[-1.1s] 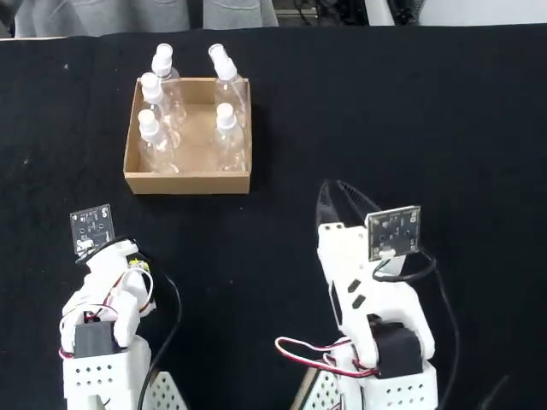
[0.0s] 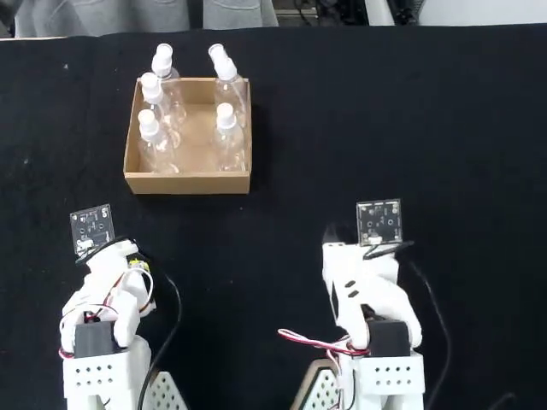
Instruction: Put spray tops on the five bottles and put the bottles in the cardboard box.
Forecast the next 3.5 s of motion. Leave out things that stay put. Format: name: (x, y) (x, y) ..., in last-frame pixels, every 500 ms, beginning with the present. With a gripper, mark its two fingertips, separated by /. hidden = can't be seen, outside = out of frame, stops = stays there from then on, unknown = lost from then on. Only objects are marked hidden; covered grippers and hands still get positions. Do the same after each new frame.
right gripper: (332, 225)/(341, 224) (337, 246)/(347, 245) (343, 268)/(352, 267) (348, 285)/(356, 284) stops

